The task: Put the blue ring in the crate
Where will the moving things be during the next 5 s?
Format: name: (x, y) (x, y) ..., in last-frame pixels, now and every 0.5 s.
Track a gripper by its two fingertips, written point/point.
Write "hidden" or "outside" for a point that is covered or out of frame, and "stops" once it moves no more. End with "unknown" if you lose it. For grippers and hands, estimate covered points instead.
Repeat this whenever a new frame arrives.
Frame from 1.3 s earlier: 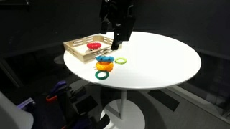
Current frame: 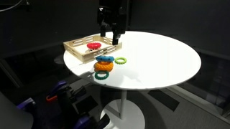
blue ring: (105, 59) (105, 59) (104, 59) (104, 60) (105, 56) (106, 46) (103, 40) (102, 38) (101, 39) (99, 41) (96, 43)
gripper: (114, 45)/(103, 38) (113, 56)/(103, 50) (114, 62)/(104, 56) (110, 65)/(105, 62) (110, 62)/(107, 59) (110, 50)/(107, 48) (106, 43)/(104, 41) (106, 43)/(104, 40) (106, 43)/(104, 41) (103, 45)/(101, 43) (101, 47)/(97, 43)

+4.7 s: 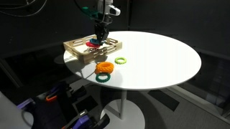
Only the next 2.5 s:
gripper: (101, 46)/(98, 44) (101, 48)/(95, 42) (106, 48)/(100, 42) (118, 43)/(110, 39) (120, 27)/(110, 25) (119, 2)/(107, 5)

